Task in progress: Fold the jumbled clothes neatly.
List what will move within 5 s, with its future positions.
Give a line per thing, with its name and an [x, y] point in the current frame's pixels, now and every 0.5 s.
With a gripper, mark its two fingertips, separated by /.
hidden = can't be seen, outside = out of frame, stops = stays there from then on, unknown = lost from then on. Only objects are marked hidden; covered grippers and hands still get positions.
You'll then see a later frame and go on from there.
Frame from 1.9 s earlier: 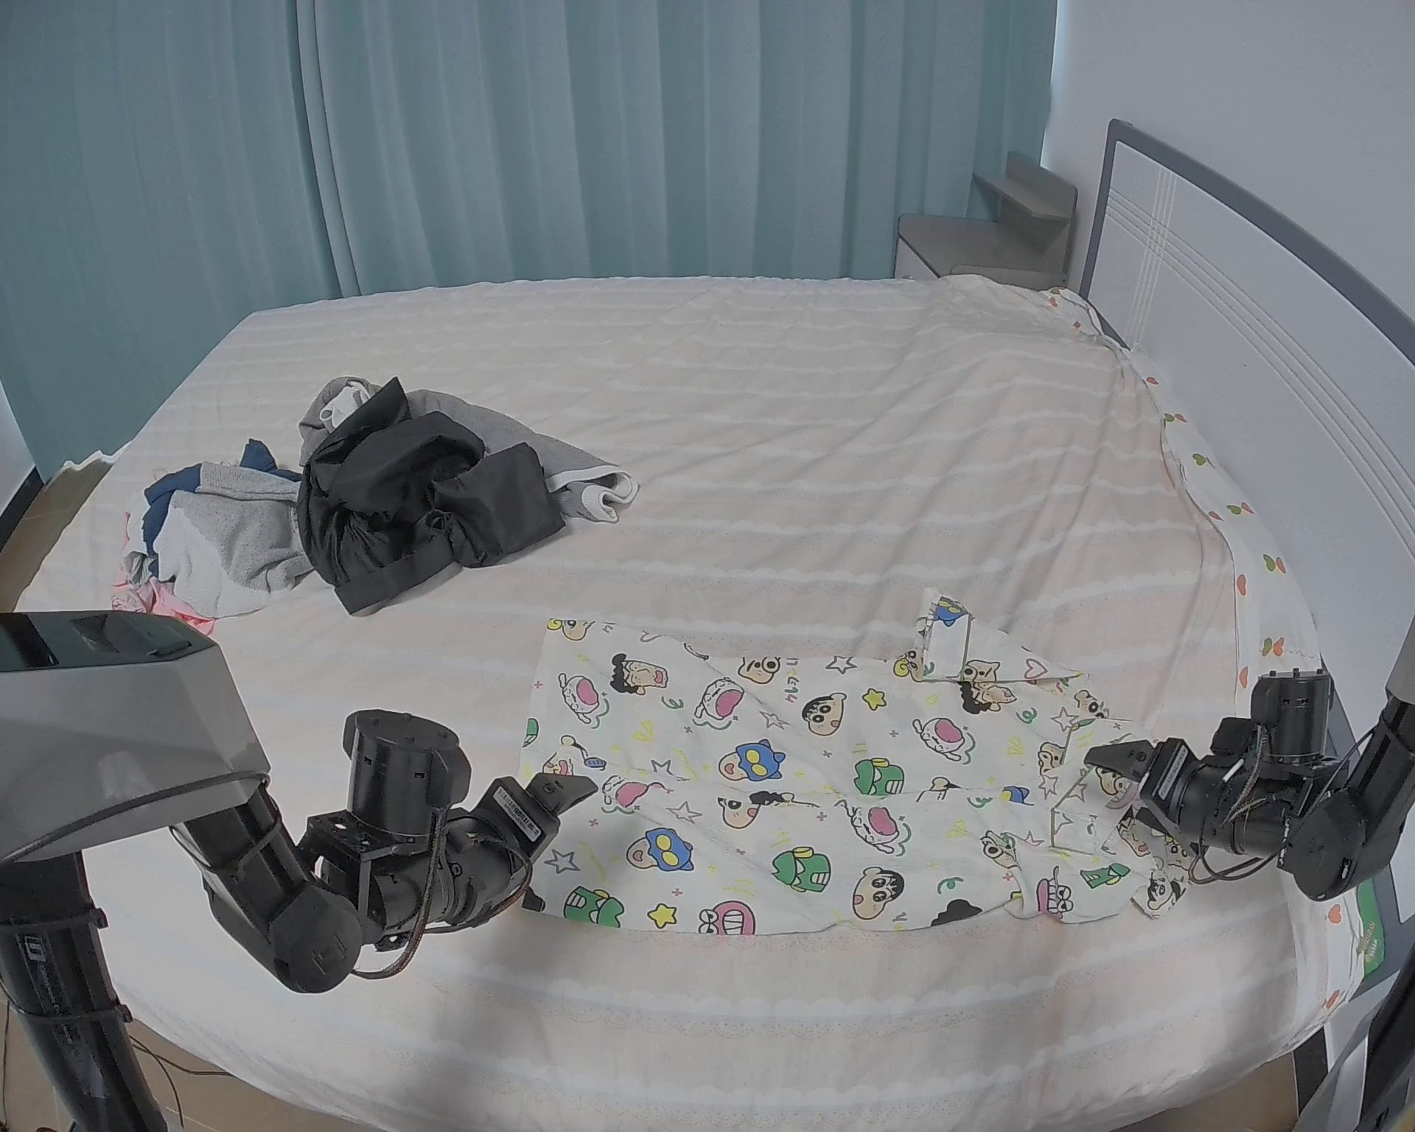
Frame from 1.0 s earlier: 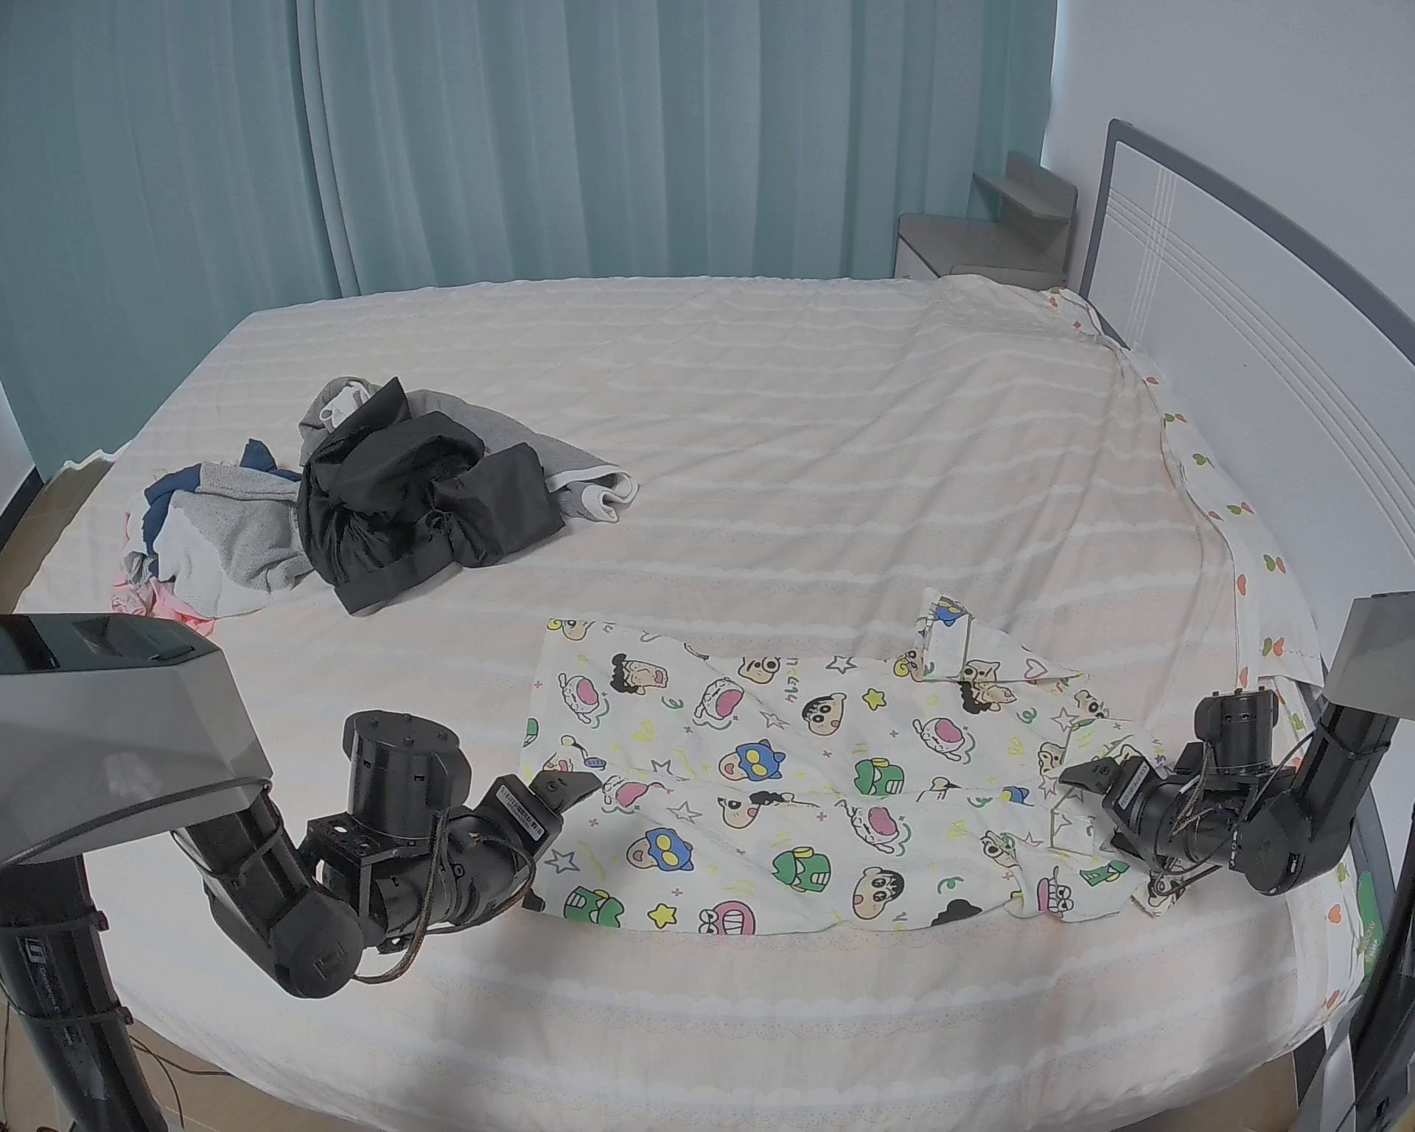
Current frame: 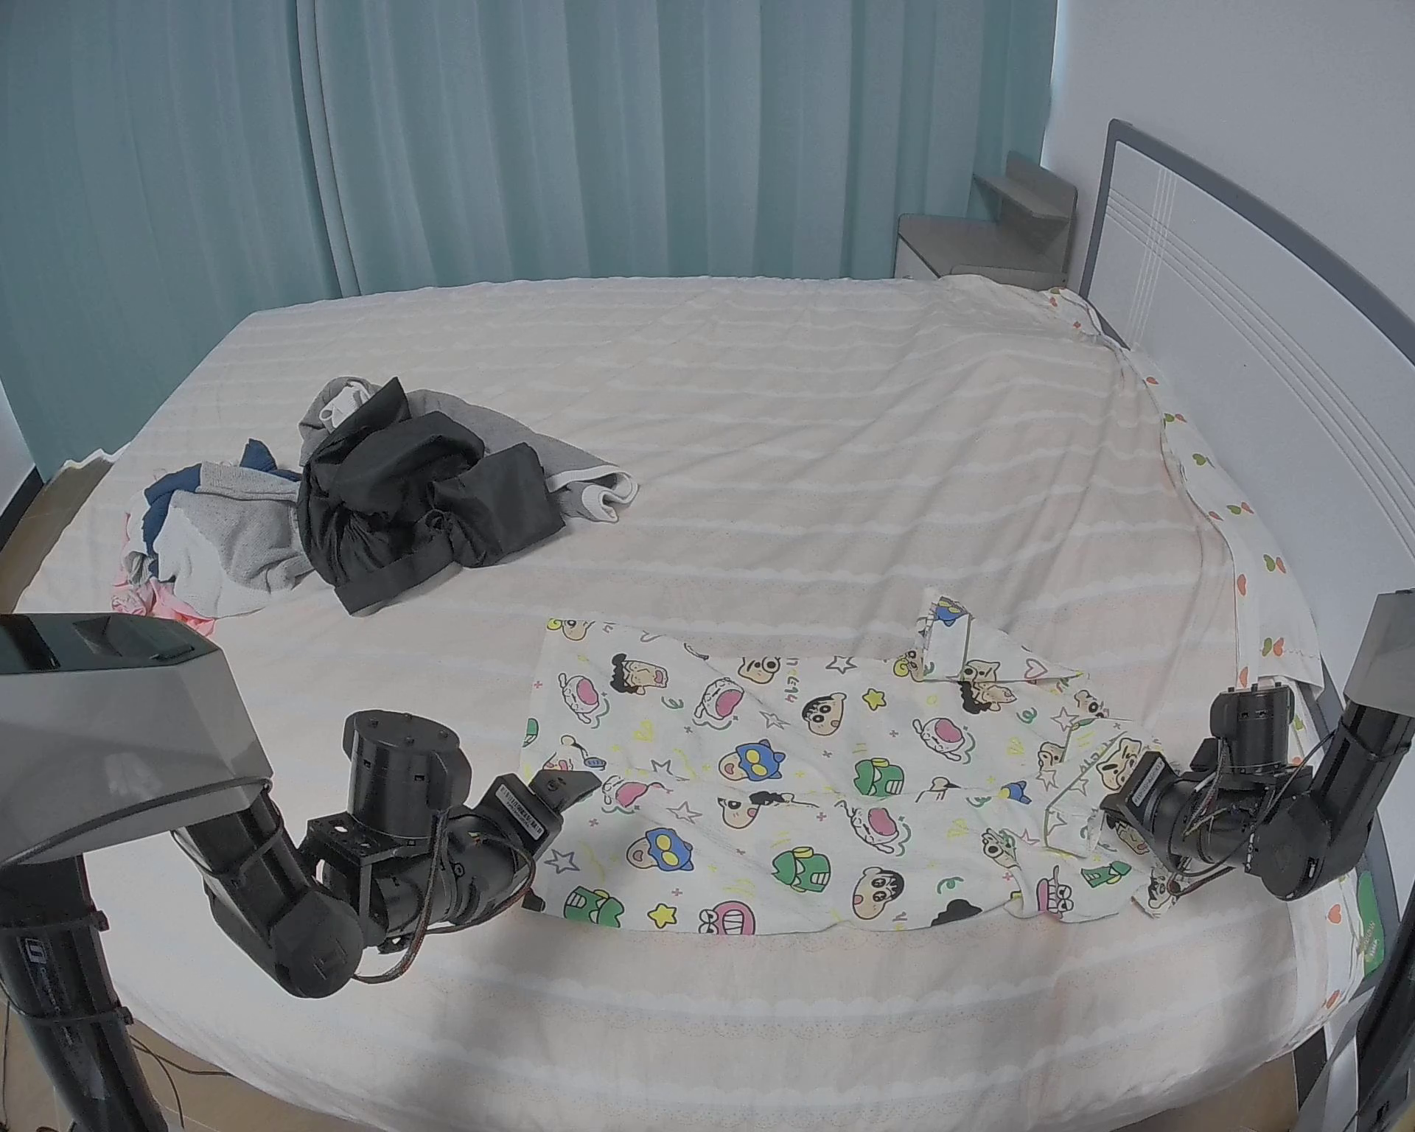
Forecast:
right gripper: [1101, 803]/[1103, 811] [1102, 827]/[1104, 836] [1103, 852]/[1105, 860] [1101, 863]/[1104, 877] [1088, 823]/[1099, 860] [1076, 784]/[1094, 843] [1070, 757]/[1093, 831] [1090, 780]/[1107, 842] [1087, 801]/[1099, 848] [1077, 822]/[1086, 851] [1068, 843]/[1073, 855]

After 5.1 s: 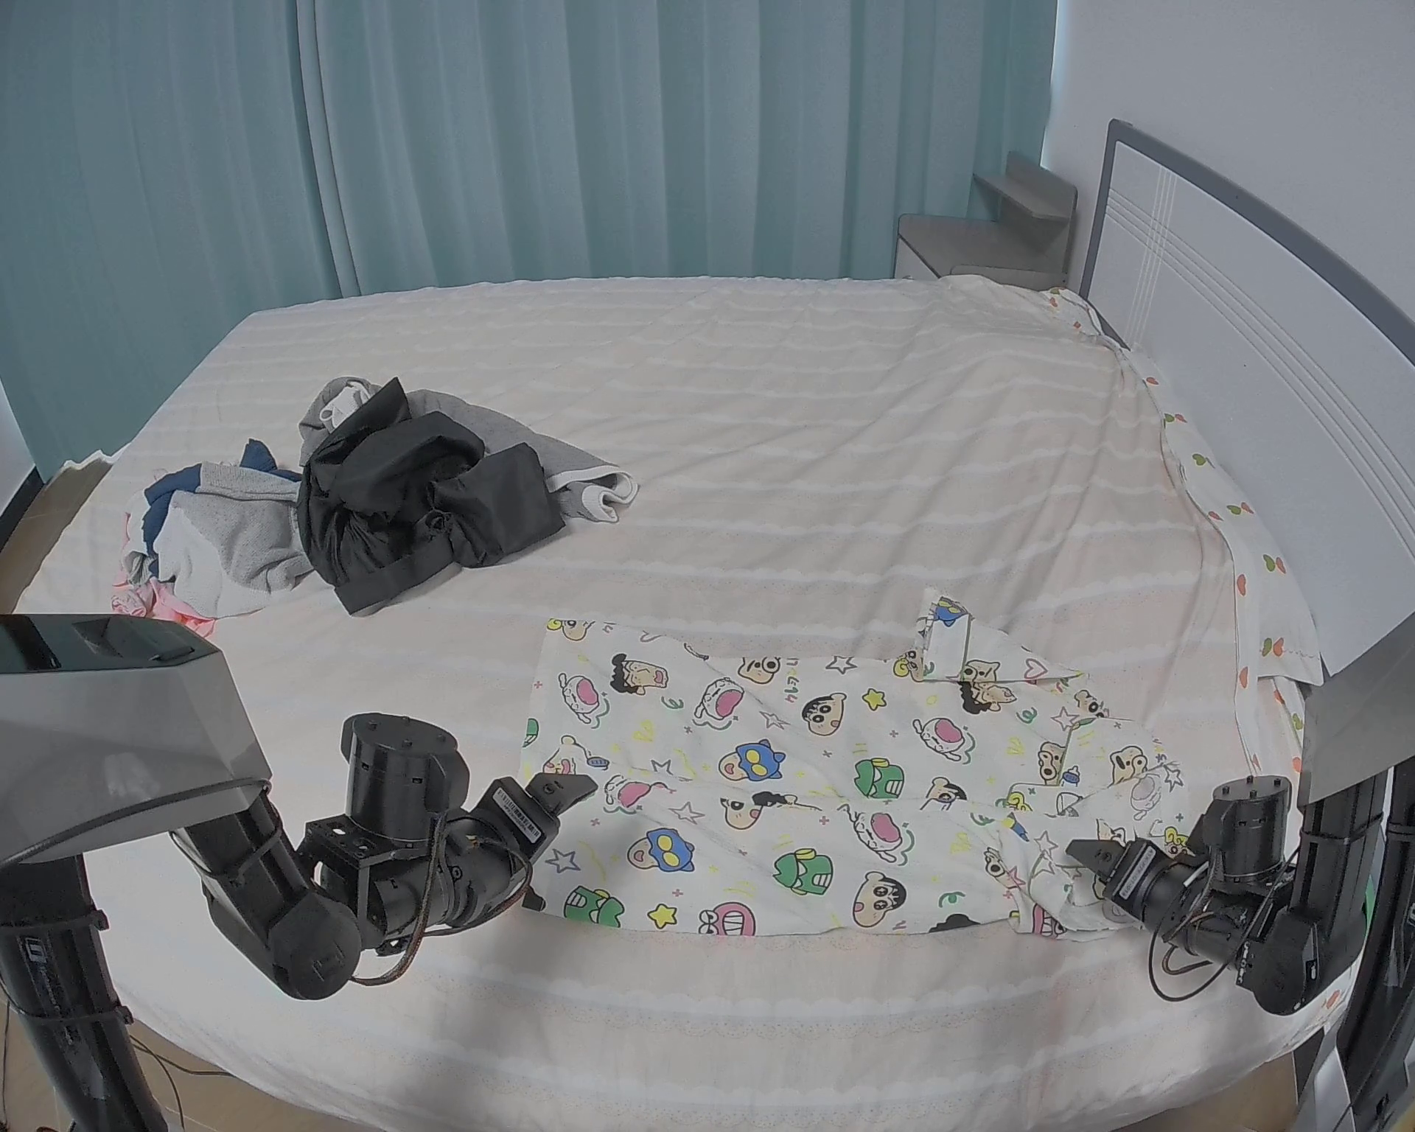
right gripper: [1066, 847]/[1070, 856] [1033, 859]/[1038, 867] [1001, 871]/[1006, 878] [959, 907]/[963, 914] [935, 942]/[939, 949] [931, 943]/[935, 949] [937, 909]/[942, 915] [984, 818]/[988, 825] [942, 871]/[946, 878] [937, 891]/[942, 898] [1017, 840]/[1021, 847]

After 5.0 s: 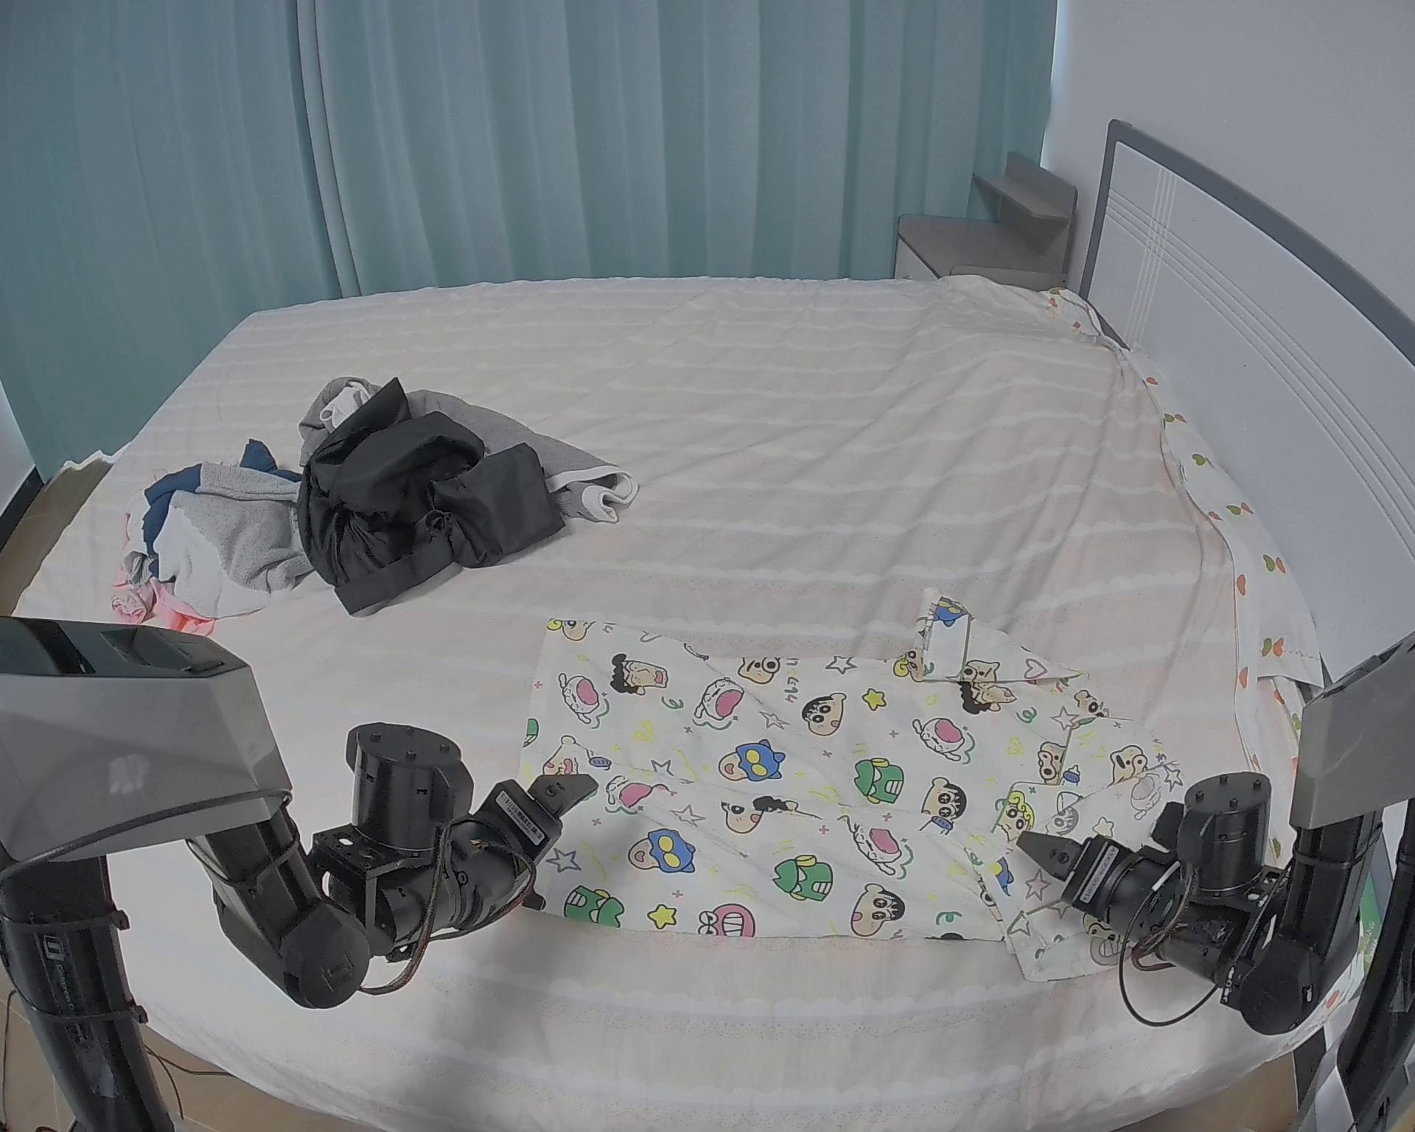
white cartoon-print shirt: [845, 796] [845, 796] [846, 812] [848, 830] stops
left gripper: [597, 781]/[588, 789] [597, 781]/[588, 789] [592, 760]/[587, 767] [593, 741]/[590, 748] [595, 717]/[586, 738] [597, 689]/[575, 733] [615, 688]/[589, 738] [620, 698]/[607, 722] [607, 689]/[603, 699] [607, 682]/[605, 689] [613, 680]/[611, 687]
right gripper: [1017, 840]/[1021, 847] [1057, 831]/[1061, 838] [1090, 790]/[1094, 797] [1102, 772]/[1106, 779] [1101, 766]/[1105, 773] [1101, 758]/[1105, 764] [1089, 761]/[1094, 767] [1095, 751]/[1098, 758] [1009, 699]/[1013, 705] [935, 677]/[939, 684] [898, 666]/[902, 673]

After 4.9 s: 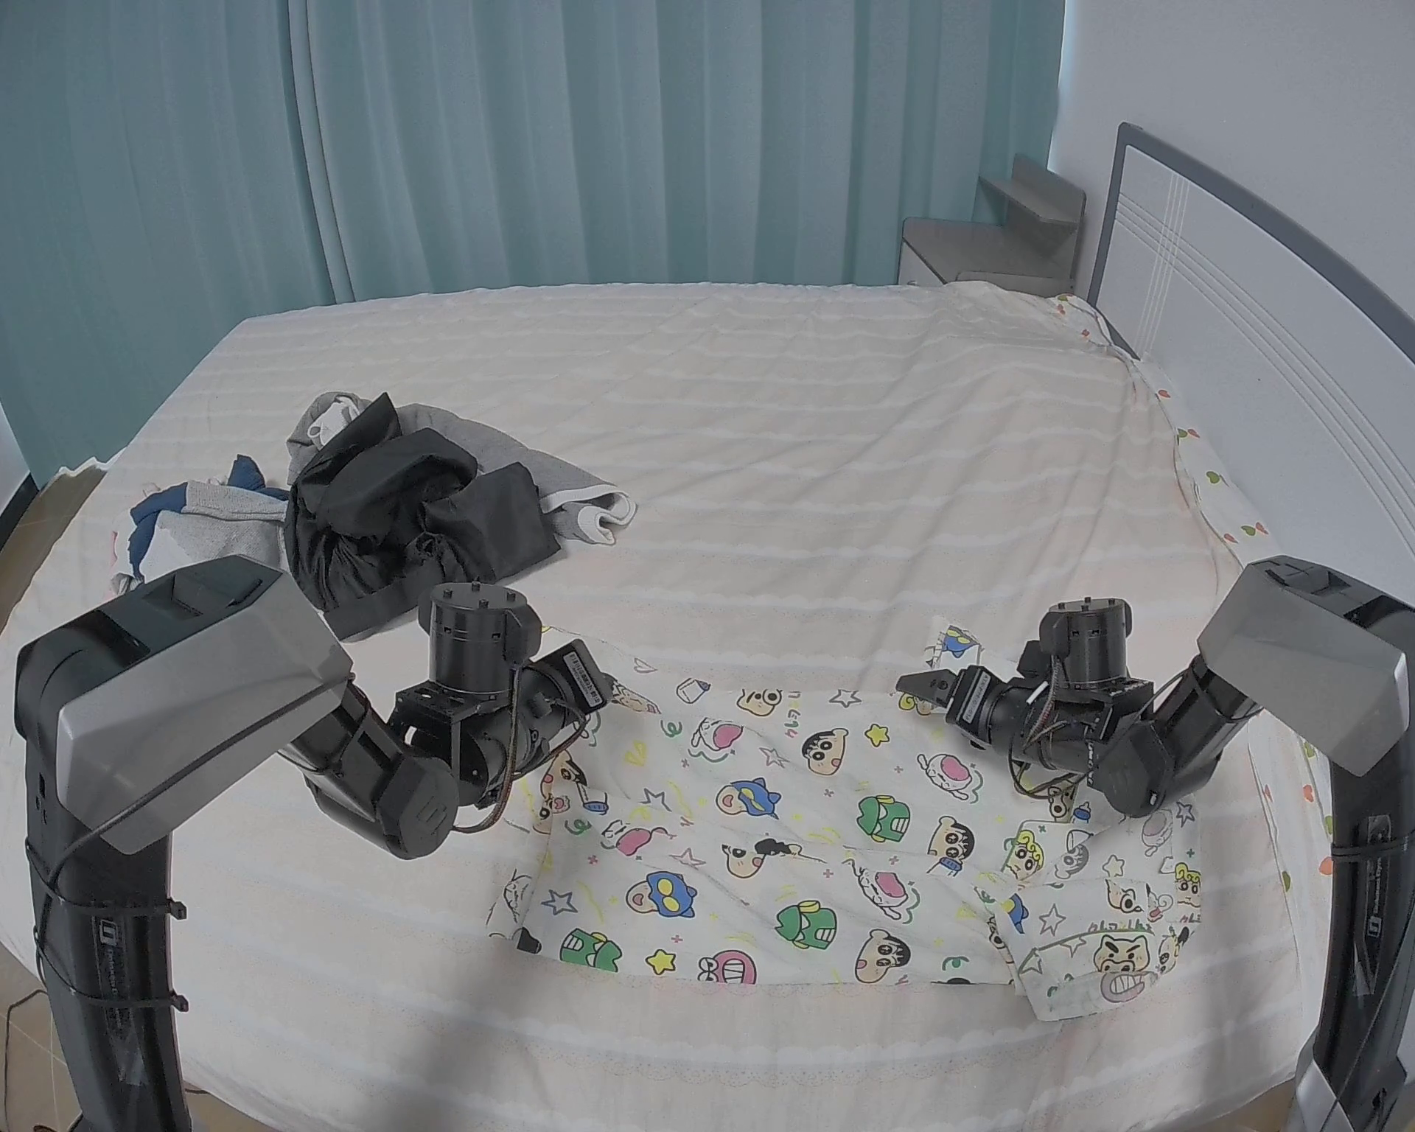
left gripper: [615, 681]/[612, 688] [608, 677]/[606, 683] [604, 677]/[601, 683] [591, 680]/[589, 686] [589, 682]/[586, 689] [593, 683]/[590, 690] [593, 682]/[591, 689] [594, 676]/[592, 682] [590, 671]/[588, 678] stops
right gripper: [895, 681]/[900, 688] [909, 606]/[913, 615] [968, 533]/[973, 542] [1035, 607]/[1039, 613] [1035, 654]/[1039, 660] [1010, 676]/[1019, 703] [1017, 682]/[1021, 693] [1058, 653]/[1063, 662] [1053, 659]/[1058, 667] [1049, 664]/[1053, 671] [1035, 671]/[1040, 678]

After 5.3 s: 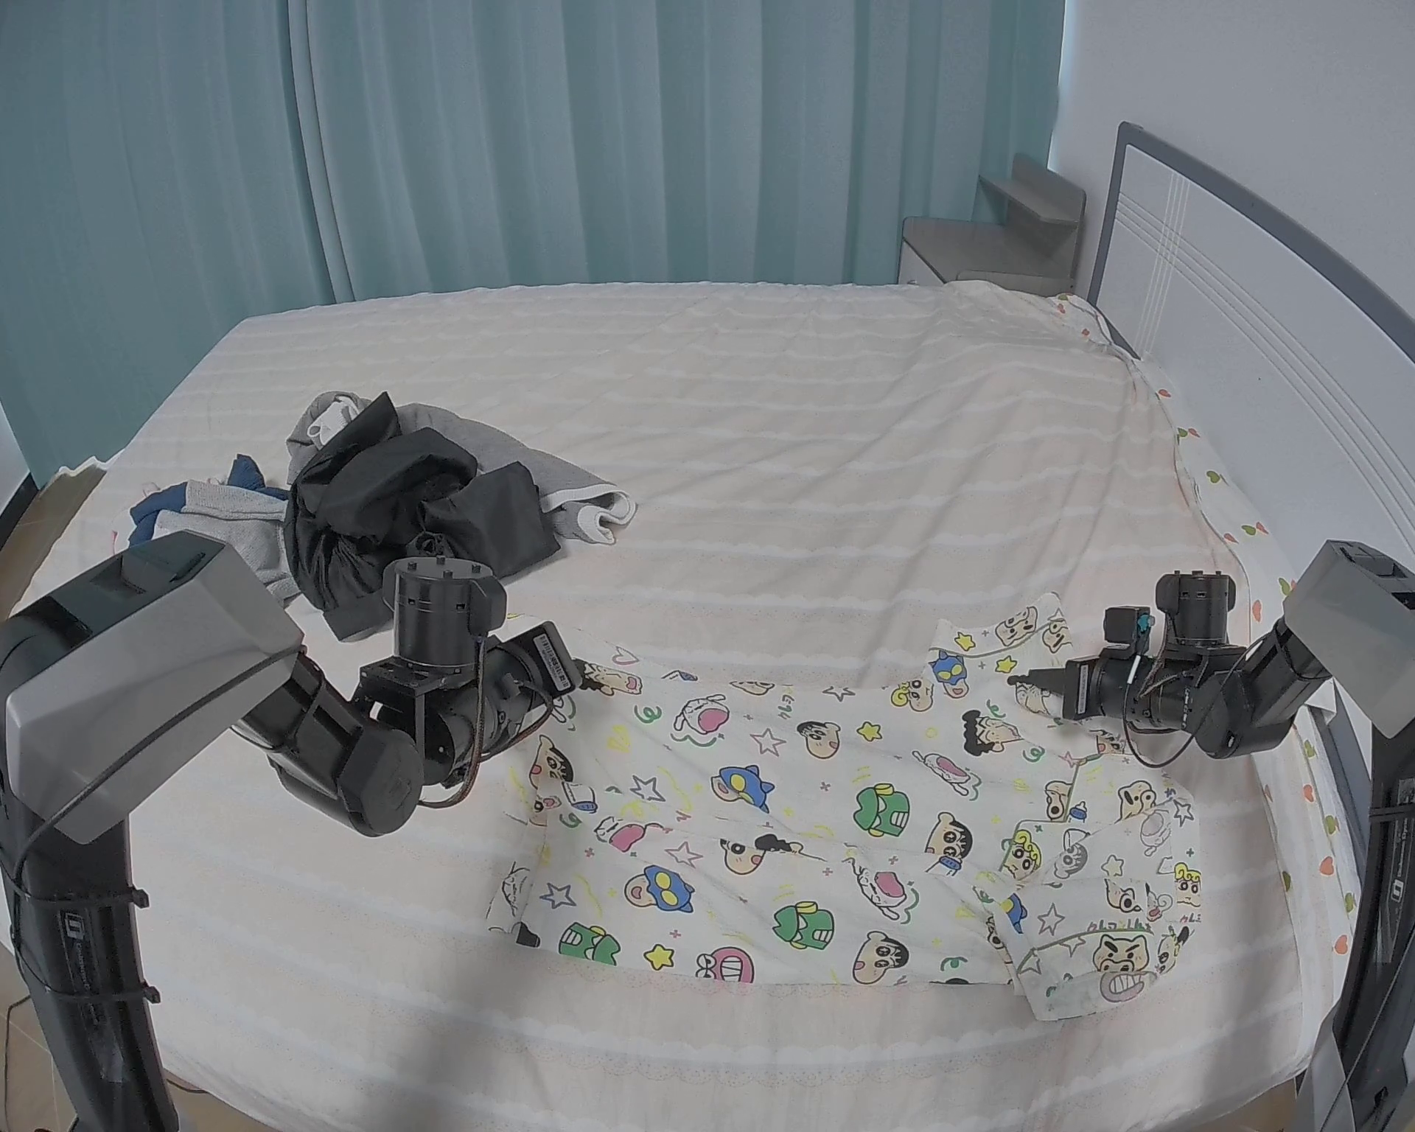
white cartoon-print shirt: [851, 820] [851, 818] [851, 827] [851, 858] [858, 882] stops
left gripper: [586, 666]/[584, 672] [588, 663]/[586, 670] [595, 674]/[593, 681] [588, 714]/[586, 721] [617, 818]/[615, 825] [617, 820]/[613, 843] [617, 823]/[612, 861] [602, 815]/[595, 866] [534, 773]/[523, 820] [548, 802]/[544, 811] [565, 863]/[561, 870]
right gripper: [1026, 674]/[1030, 683] [1055, 654]/[1059, 661] [1099, 674]/[1103, 681] [1105, 747]/[1110, 754] [1114, 814]/[1119, 820] [1116, 835]/[1120, 841] [1117, 856]/[1122, 861] [1123, 868]/[1127, 874] [1142, 841]/[1149, 851] [1147, 781]/[1151, 788] [1085, 748]/[1090, 755]

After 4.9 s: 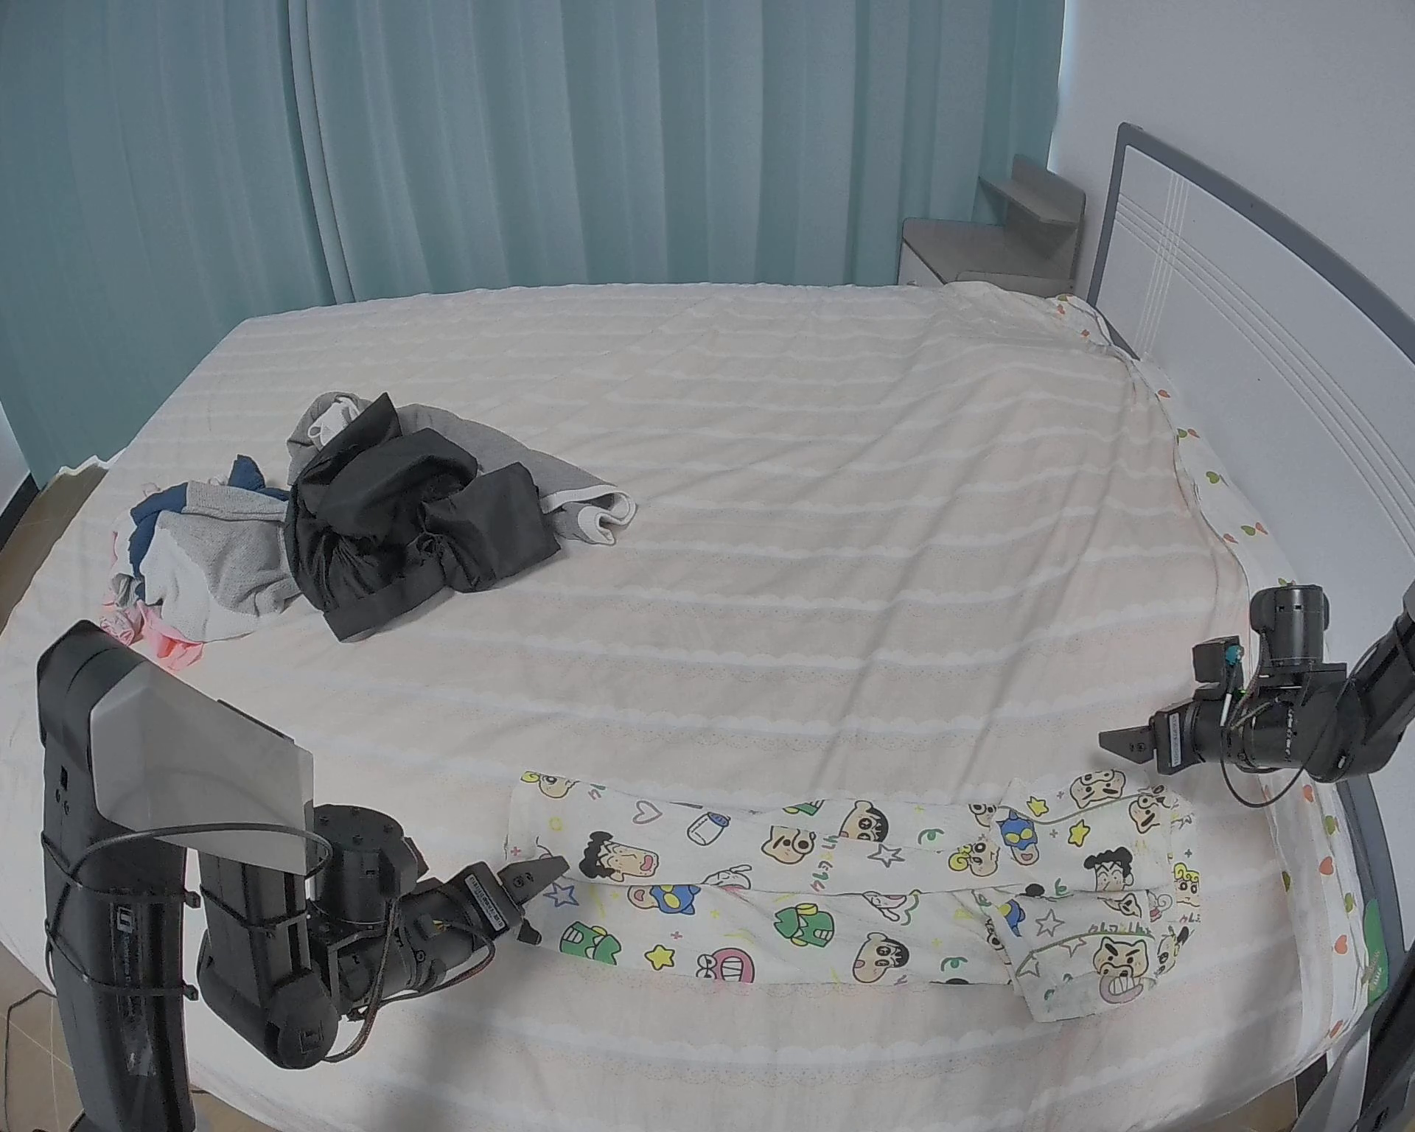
left gripper: [566, 862]/[562, 869] [562, 867]/[557, 873] [557, 865]/[553, 871] [559, 865]/[555, 871] [561, 867]/[556, 874] [562, 870]/[557, 877] [562, 871]/[557, 878] [562, 871]/[557, 878] [561, 870]/[556, 877] [558, 853]/[554, 860] [557, 829]/[553, 838]
right gripper: [1099, 738]/[1103, 745] [1030, 787]/[1035, 794] [995, 804]/[1001, 815] [995, 800]/[1010, 833] [1008, 801]/[1017, 850] [994, 799]/[1010, 845] [994, 804]/[1010, 830] [1017, 834]/[1022, 841] [1038, 847]/[1042, 854] [1120, 765]/[1124, 772] [1212, 674]/[1214, 683]

